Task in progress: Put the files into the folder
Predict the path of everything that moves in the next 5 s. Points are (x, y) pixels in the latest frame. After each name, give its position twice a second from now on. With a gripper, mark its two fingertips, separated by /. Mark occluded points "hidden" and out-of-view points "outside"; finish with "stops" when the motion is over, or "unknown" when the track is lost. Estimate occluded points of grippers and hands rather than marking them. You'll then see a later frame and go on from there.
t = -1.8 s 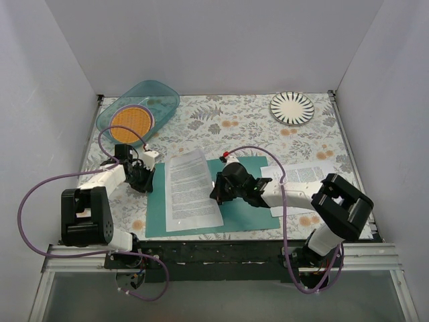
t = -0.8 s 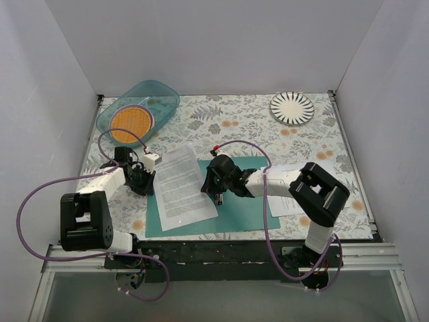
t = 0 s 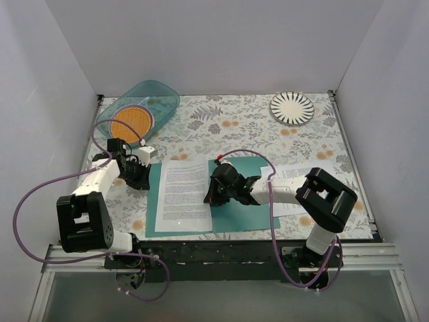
printed paper sheet: (184, 196) (182, 196) (179, 196) (177, 196) (177, 197) (178, 198) (177, 199) (178, 199) (178, 199) (176, 191) (170, 191)
robot's left gripper: (149, 188)/(150, 188) (146, 206)/(147, 207) (147, 207)/(147, 207) (147, 206)/(148, 207) (147, 207)/(148, 207) (147, 207)/(148, 207) (147, 204)/(148, 204) (172, 176)/(173, 177) (175, 188)/(176, 188) (176, 180)/(177, 180) (194, 175)/(199, 178)
robot's right gripper: (204, 200)/(204, 200) (205, 201)/(205, 201) (200, 200)/(200, 200) (198, 200)/(198, 200) (197, 199)/(197, 199) (197, 203)/(197, 203) (192, 204)/(198, 204) (192, 204)/(210, 203) (215, 187)/(235, 184) (233, 191)/(237, 191) (229, 191)/(229, 191)

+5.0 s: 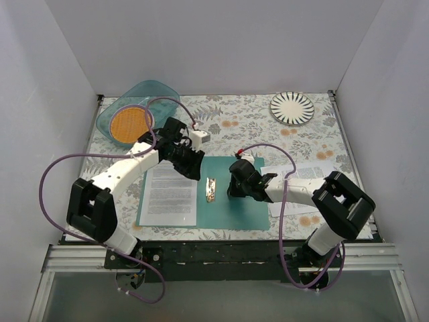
printed paper sheet: (170, 191) (168, 190) (171, 183) (178, 173) (181, 171) (181, 170) (181, 170) (181, 170) (181, 170) (182, 171) (185, 171)
robot's left gripper: (195, 175)/(199, 178) (200, 199)/(202, 200) (204, 200)/(206, 201) (208, 194)/(209, 194) (210, 191)/(211, 191) (209, 191)/(209, 191) (209, 191)/(210, 191) (209, 191)/(210, 191) (210, 191)/(211, 192) (215, 187)/(215, 187) (215, 154)/(216, 154)
robot's right gripper: (229, 191)/(229, 191) (226, 189)/(226, 189) (229, 192)/(229, 192) (233, 193)/(233, 193) (232, 192)/(232, 192) (233, 193)/(233, 193) (233, 193)/(233, 193) (233, 193)/(233, 193) (227, 192)/(227, 192) (220, 193)/(220, 193) (221, 194)/(221, 194)

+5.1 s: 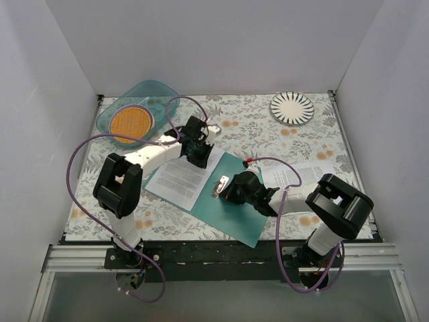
teal folder with metal clip: (209, 190) (210, 191) (203, 188) (200, 187) stops
printed paper sheet: (185, 172) (186, 172) (176, 187) (172, 193) stops
robot's left gripper: (206, 167)/(206, 168) (197, 177)/(198, 178) (184, 192)/(184, 192) (184, 181)/(185, 182) (184, 171)/(185, 171) (183, 173)/(184, 173) (183, 175)/(184, 175) (182, 176)/(183, 177) (184, 165)/(185, 166) (185, 165)/(186, 166) (187, 172)/(188, 172)
robot's right gripper: (221, 195)/(221, 195) (227, 195)/(227, 195) (221, 182)/(221, 182) (232, 193)/(232, 193) (217, 189)/(217, 189) (204, 182)/(204, 182) (197, 169)/(197, 169) (199, 150)/(199, 150) (237, 153)/(258, 154) (258, 192)/(279, 195) (254, 191)/(274, 196)

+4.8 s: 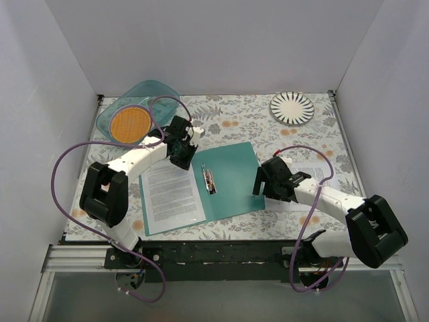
teal folder with metal clip: (200, 187) (196, 187) (189, 184) (189, 182) (189, 181) (189, 181) (189, 181) (189, 181) (187, 183) (181, 184) (180, 184)
printed paper sheet: (172, 194) (168, 194) (159, 190) (158, 186) (158, 184) (158, 184) (158, 184) (158, 184) (156, 183) (150, 182) (148, 182)
printed paper sheet: (300, 187) (293, 184) (284, 186) (281, 187) (280, 188) (280, 188) (280, 188) (280, 188) (279, 188) (274, 187) (273, 180)
robot's left gripper: (187, 168)/(188, 169) (187, 179)/(188, 179) (189, 180)/(190, 180) (189, 179)/(190, 179) (192, 179)/(193, 180) (191, 179)/(192, 179) (223, 153)/(224, 154) (251, 172)/(252, 172) (249, 175)/(250, 176) (243, 178)/(244, 179) (242, 179)/(243, 180)
robot's right gripper: (255, 192)/(276, 196) (246, 189)/(266, 192) (234, 196)/(254, 194) (232, 200)/(252, 196) (215, 207)/(234, 198) (238, 194)/(257, 195) (263, 206)/(282, 218) (267, 209)/(284, 224) (266, 201)/(279, 217) (269, 194)/(281, 211) (269, 187)/(280, 204)

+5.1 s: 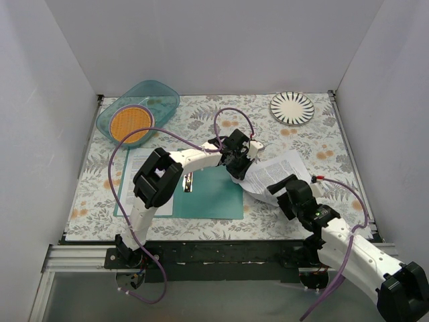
printed paper sheet: (273, 178) (273, 180) (273, 186) (272, 192) (271, 192) (273, 180) stops
robot's right gripper: (269, 187)/(280, 204) (269, 191)/(281, 208) (265, 195)/(278, 212) (246, 203)/(259, 219) (241, 205)/(254, 220) (254, 194)/(267, 210) (262, 190)/(274, 206) (277, 185)/(291, 202) (267, 199)/(282, 213) (257, 200)/(269, 213) (258, 205)/(265, 213)

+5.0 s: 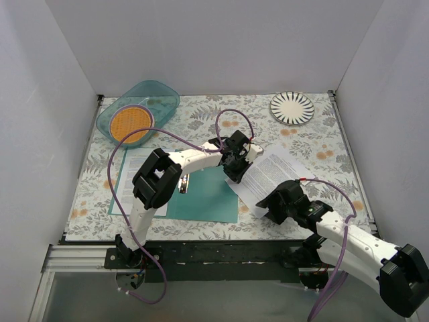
printed paper sheet: (269, 180) (269, 180) (267, 179) (264, 176) (249, 170) (227, 171) (214, 174) (209, 176) (208, 181) stops
robot's left gripper: (239, 182)/(240, 183) (239, 182)/(239, 183) (226, 172)/(228, 174) (168, 178)/(169, 179) (173, 181)/(174, 181) (174, 180)/(175, 181) stops
robot's right gripper: (257, 204)/(265, 213) (262, 211)/(263, 213) (266, 213)/(266, 213) (262, 210)/(262, 210) (248, 194)/(248, 194) (234, 201)/(234, 201) (225, 197)/(225, 197) (229, 203)/(229, 203) (231, 205)/(231, 205) stops

